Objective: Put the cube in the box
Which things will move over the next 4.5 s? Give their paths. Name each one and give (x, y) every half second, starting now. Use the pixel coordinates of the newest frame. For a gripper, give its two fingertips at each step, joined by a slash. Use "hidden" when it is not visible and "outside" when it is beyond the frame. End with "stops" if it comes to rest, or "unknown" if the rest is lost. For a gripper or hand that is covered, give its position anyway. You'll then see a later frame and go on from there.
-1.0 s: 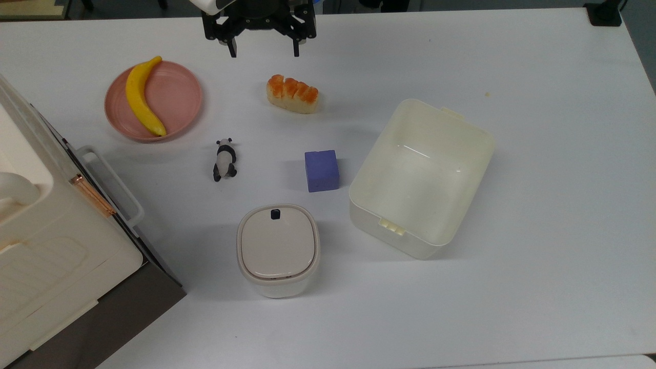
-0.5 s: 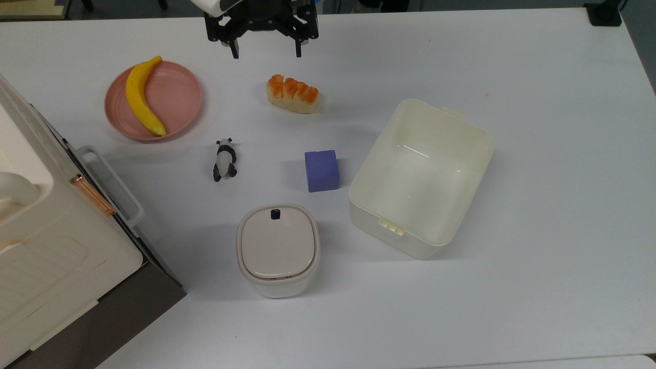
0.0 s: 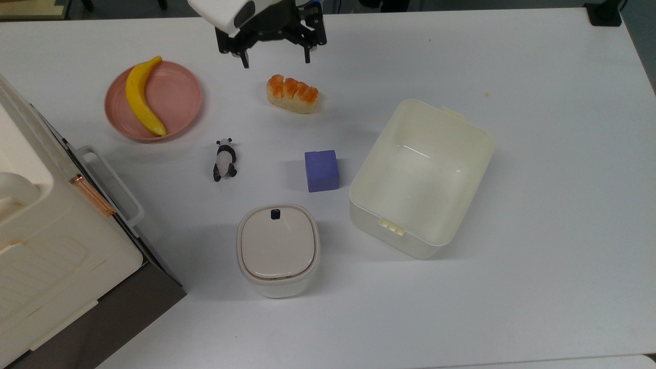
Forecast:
purple cube: (322, 170) (322, 170) (322, 170) (322, 170) (321, 170) (311, 162) (352, 128) (415, 140) (401, 200) (404, 216)
gripper: (250, 63)/(305, 59) (274, 114)/(324, 105) (300, 158)/(345, 145) (308, 169)/(351, 156) (304, 175)/(343, 163) (298, 162)/(322, 152) (331, 126)/(360, 115) (407, 139)/(439, 131) (397, 156)/(450, 146) (314, 100)/(369, 96)

